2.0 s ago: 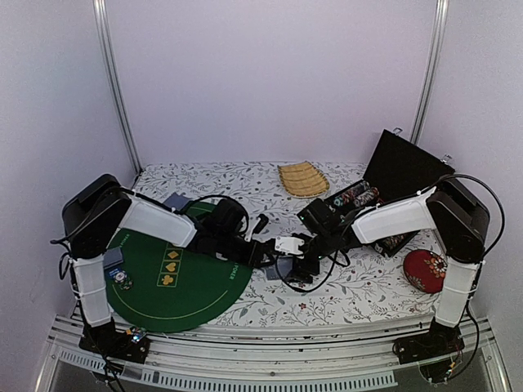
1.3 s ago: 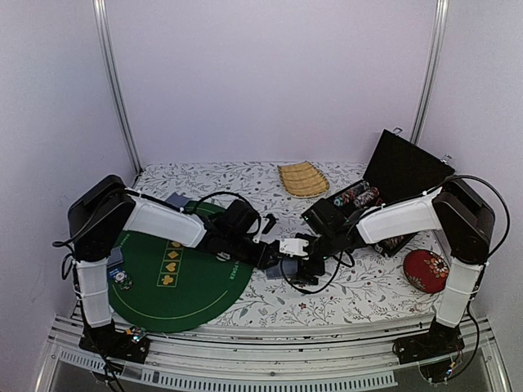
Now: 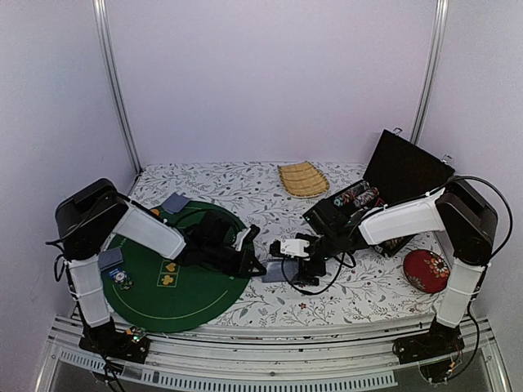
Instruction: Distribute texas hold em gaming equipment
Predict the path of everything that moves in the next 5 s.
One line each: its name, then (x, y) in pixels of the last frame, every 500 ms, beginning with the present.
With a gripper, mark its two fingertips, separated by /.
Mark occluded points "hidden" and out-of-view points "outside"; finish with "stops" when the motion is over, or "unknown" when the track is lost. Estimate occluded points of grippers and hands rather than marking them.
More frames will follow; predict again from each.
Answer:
red diamonds playing card: (276, 270) (272, 271) (261, 244) (244, 224) (242, 219) (252, 227) (252, 219) (229, 221) (171, 272) (163, 283) (162, 289)
robot's left gripper: (264, 272)/(265, 272) (260, 272)/(260, 272) (251, 246)/(251, 246) (225, 224)/(225, 224) (224, 222)/(224, 222) (215, 199)/(222, 203) (233, 214)/(236, 213) (231, 220)/(231, 220) (170, 268)/(171, 268) (154, 282)/(154, 282) (152, 290)/(154, 289)
robot's right gripper: (292, 283)/(292, 254) (292, 282)/(292, 252) (293, 269)/(293, 237) (267, 224)/(266, 207) (251, 216)/(251, 216) (271, 247)/(271, 247) (260, 219)/(260, 219) (262, 221)/(259, 207) (275, 239)/(279, 201) (288, 249)/(291, 213) (288, 249)/(292, 213)

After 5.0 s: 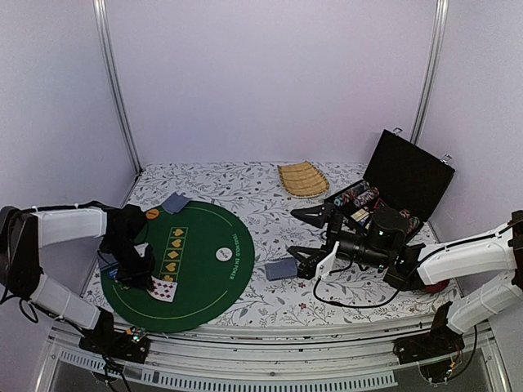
black clubs playing card: (282, 268) (282, 268) (282, 268) (282, 268) (282, 268) (282, 268) (282, 268) (279, 269) (275, 271) (274, 267) (269, 250)
robot's left gripper: (152, 290)/(154, 290) (143, 292)/(157, 289) (157, 250)/(172, 248) (234, 242)/(253, 240) (255, 266)/(270, 263) (257, 268)/(266, 267) (258, 264)/(271, 264) (261, 265)/(271, 266) (256, 267)/(269, 268) (265, 270)/(265, 270) (264, 255)/(264, 255)
robot's right gripper: (288, 249)/(292, 213) (289, 248)/(292, 212) (287, 240)/(290, 196) (294, 277)/(288, 243) (294, 282)/(288, 252) (291, 282)/(287, 252) (293, 281)/(290, 252) (293, 280)/(290, 250) (293, 278)/(290, 248) (293, 276)/(290, 246) (294, 263)/(291, 229)

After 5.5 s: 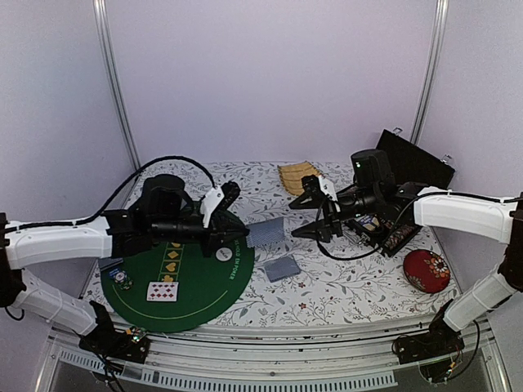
black clubs playing card: (265, 232) (262, 227) (271, 225) (271, 198) (266, 195) (224, 226) (167, 266) (165, 263) (172, 261) (179, 269) (171, 275)
robot's left gripper: (248, 232)/(248, 232) (244, 226)/(244, 226) (225, 186)/(236, 194) (245, 202)/(252, 199) (249, 195)/(251, 194) (219, 212)/(219, 212) (159, 266)/(159, 266) (158, 261)/(158, 261) (168, 258)/(168, 258) (173, 263)/(173, 263) (161, 274)/(161, 274)
robot's right gripper: (293, 233)/(290, 207) (272, 227)/(272, 226) (283, 220)/(283, 220) (278, 196)/(278, 196) (274, 196)/(274, 196) (275, 207)/(281, 182) (283, 216)/(294, 184) (289, 220)/(303, 185) stops

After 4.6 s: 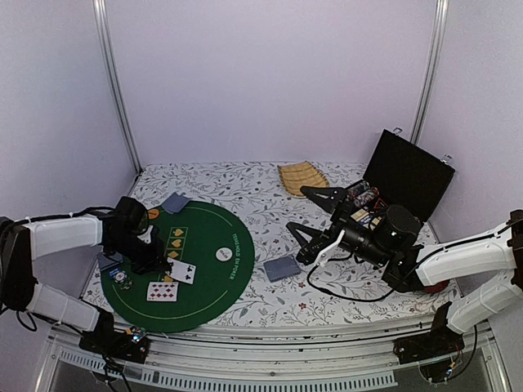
black clubs playing card: (180, 270) (170, 274) (166, 274) stops
royal face playing card: (282, 268) (282, 268) (282, 268) (282, 268) (282, 268) (282, 268) (282, 268) (277, 268) (275, 270) (276, 266) (274, 248)
robot's left gripper: (170, 269)/(170, 269) (159, 273)/(159, 273) (153, 274)/(157, 273) (143, 264)/(159, 261) (210, 233)/(233, 229) (256, 266)/(276, 264) (260, 265)/(278, 266) (254, 264)/(270, 267) (258, 270)/(267, 271) (261, 271)/(261, 271) (258, 244)/(258, 244)
robot's right gripper: (288, 224)/(302, 189) (289, 225)/(303, 189) (289, 226)/(302, 191) (287, 232)/(298, 195) (290, 253)/(283, 214) (297, 274)/(290, 244) (296, 274)/(291, 243) (295, 266)/(291, 234) (295, 266)/(291, 234) (296, 264)/(292, 231) (292, 243)/(290, 209)

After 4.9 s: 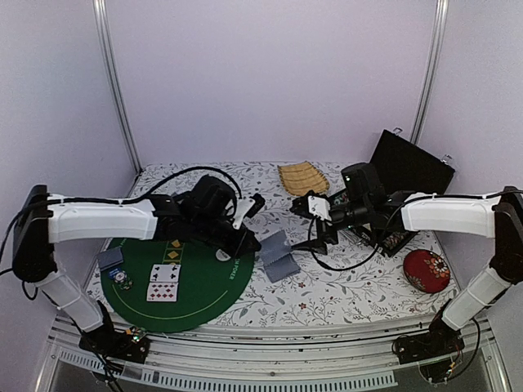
royal face playing card: (274, 247) (273, 249) (272, 250) (269, 231) (256, 214) (199, 238) (172, 251) (171, 253) (171, 252) (170, 256) (170, 256)
robot's left gripper: (259, 248)/(259, 248) (254, 227)/(254, 227) (227, 197)/(243, 212) (247, 216)/(254, 218) (251, 212)/(252, 213) (172, 242)/(172, 242) (166, 256)/(166, 256) (163, 259)/(163, 259) (163, 257)/(163, 256) (151, 258)/(163, 254) (180, 229)/(196, 227)
robot's right gripper: (293, 248)/(291, 212) (280, 222)/(279, 218) (283, 242)/(283, 241) (273, 216)/(273, 216) (273, 214)/(272, 208) (277, 222)/(286, 188) (281, 229)/(290, 194) (282, 229)/(291, 194) (283, 232)/(291, 197) (283, 234)/(290, 199) (291, 180)/(317, 150)

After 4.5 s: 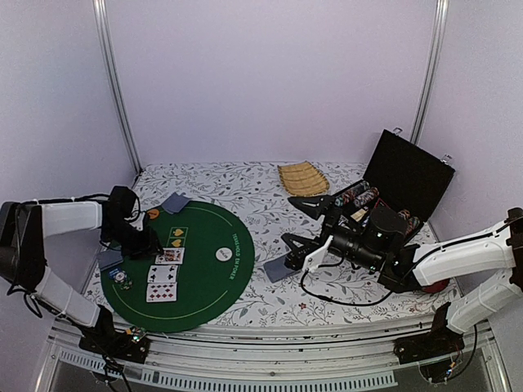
blue-backed playing card: (282, 268) (282, 268) (282, 268) (280, 268) (278, 269) (276, 270) (273, 271) (271, 269) (271, 261) (271, 252) (270, 248)
robot's left gripper: (150, 257)/(163, 253) (185, 229)/(202, 227) (242, 267)/(261, 267) (259, 273)/(271, 272) (262, 272)/(274, 270) (265, 270)/(269, 270) (256, 268)/(266, 267) (258, 271)/(258, 271) (258, 256)/(258, 256) (255, 250)/(255, 250) (252, 251)/(255, 255)
robot's right gripper: (283, 234)/(290, 199) (291, 181)/(317, 152) (289, 246)/(306, 236) (293, 269)/(302, 265) (287, 270)/(296, 266) (289, 270)/(299, 267) (295, 262)/(306, 259) (296, 262)/(307, 258) (292, 247)/(303, 240) (279, 239)/(280, 236) (278, 239)/(278, 238)

